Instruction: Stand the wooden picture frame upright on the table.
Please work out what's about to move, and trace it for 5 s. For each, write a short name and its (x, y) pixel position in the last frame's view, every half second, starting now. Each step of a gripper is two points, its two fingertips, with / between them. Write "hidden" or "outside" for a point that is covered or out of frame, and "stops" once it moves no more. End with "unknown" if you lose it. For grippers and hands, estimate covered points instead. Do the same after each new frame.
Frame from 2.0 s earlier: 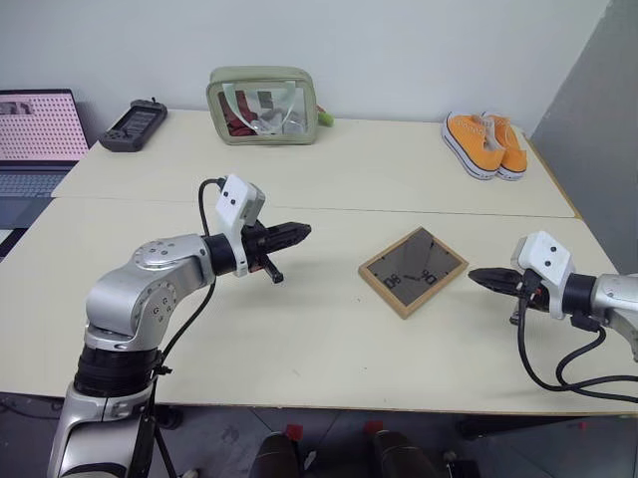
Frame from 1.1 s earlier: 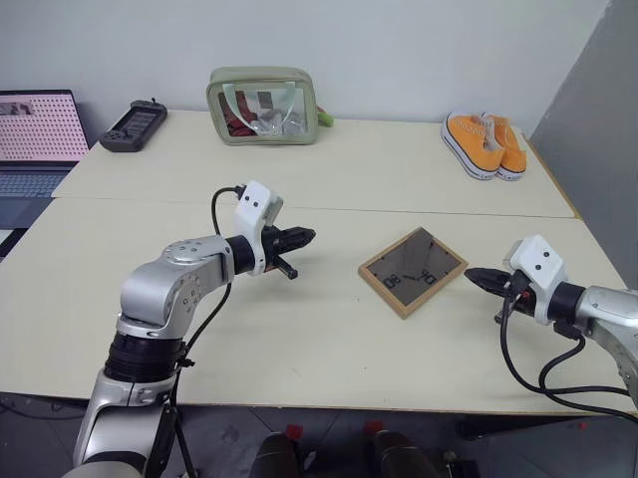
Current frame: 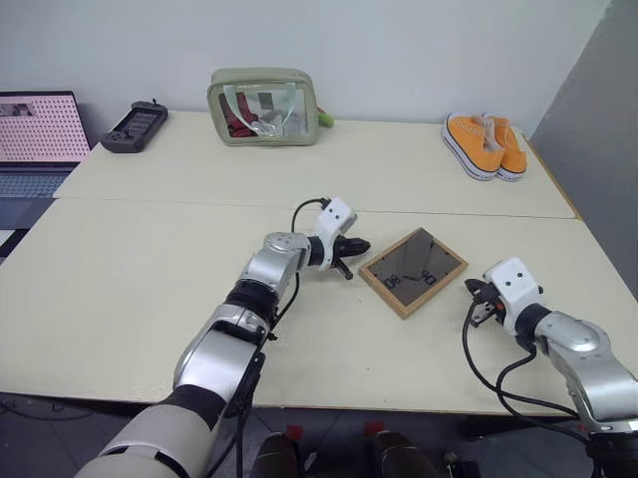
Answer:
wooden picture frame: (414, 272) (411, 270) (404, 271) (397, 273) (397, 273) (397, 273) (397, 273) (390, 272) (374, 267) (358, 260) (352, 235)
left gripper: (370, 246)/(368, 243) (372, 260)/(370, 257) (372, 267)/(370, 264) (358, 272)/(355, 269) (321, 266)/(317, 269) (334, 294)/(329, 297) (345, 285)/(339, 290) (366, 283)/(351, 291) (363, 275)/(351, 285) (363, 270)/(354, 279) (353, 250)/(346, 258)
right gripper: (465, 283)/(467, 280) (453, 272)/(455, 269) (440, 263)/(442, 260) (422, 254)/(424, 251) (440, 271)/(442, 268) (437, 270)/(439, 267) (441, 282)/(443, 279) (423, 280)/(425, 277) (406, 278)/(408, 275) (389, 275)/(391, 272) (404, 277)/(406, 274)

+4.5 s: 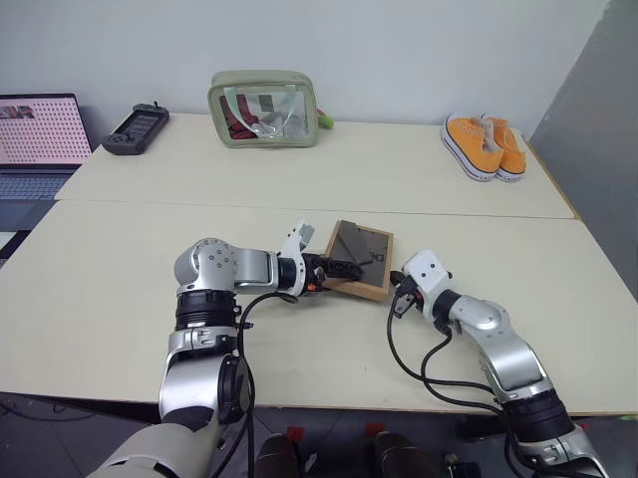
wooden picture frame: (358, 260) (352, 235) (346, 211) (357, 175) (369, 174) (371, 177) (368, 177) (364, 180) (361, 179) (360, 190) (360, 206)
left gripper: (363, 270)/(354, 279) (353, 250)/(346, 258) (344, 231)/(338, 237) (345, 207)/(339, 214) (353, 210)/(346, 217) (355, 212)/(348, 219) (353, 214)/(346, 221) (348, 214)/(341, 221) (347, 210)/(340, 217) (347, 218)/(340, 224) (349, 229)/(341, 235)
right gripper: (389, 275)/(391, 272) (404, 277)/(406, 274) (419, 278)/(421, 275) (428, 221)/(433, 215) (377, 168)/(394, 152) (374, 167)/(395, 150) (360, 163)/(387, 143) (365, 177)/(399, 157) (399, 213)/(428, 181) (420, 230)/(442, 192) (405, 232)/(424, 196)

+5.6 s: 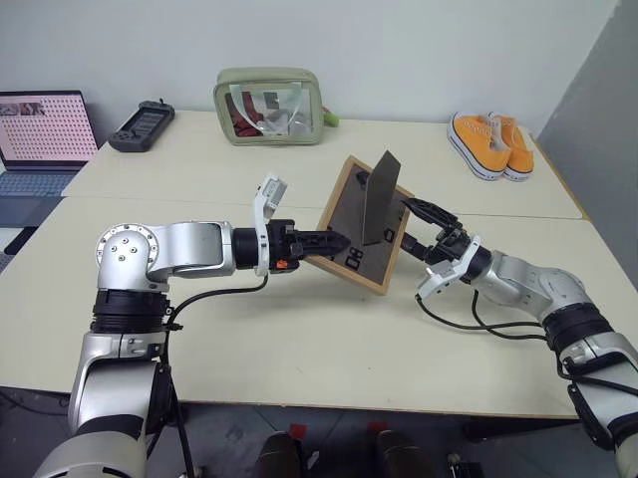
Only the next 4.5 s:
wooden picture frame: (360, 224) (358, 229) (362, 229) (365, 223) (365, 225) (357, 236) (350, 200) (346, 188) (347, 224) (348, 226)
left gripper: (351, 242)/(342, 248) (350, 246)/(341, 252) (351, 247)/(342, 253) (353, 241)/(344, 247) (354, 239)/(343, 246) (346, 224)/(318, 232) (306, 232)/(269, 217) (279, 264)/(246, 234) (268, 262)/(235, 231) (270, 256)/(237, 224)
right gripper: (387, 234)/(402, 200) (391, 230)/(398, 199) (395, 218)/(398, 202) (397, 210)/(401, 195) (397, 212)/(401, 197) (389, 224)/(392, 208) (371, 220)/(376, 205) (354, 234)/(361, 221) (350, 265)/(357, 254) (349, 267)/(357, 257)

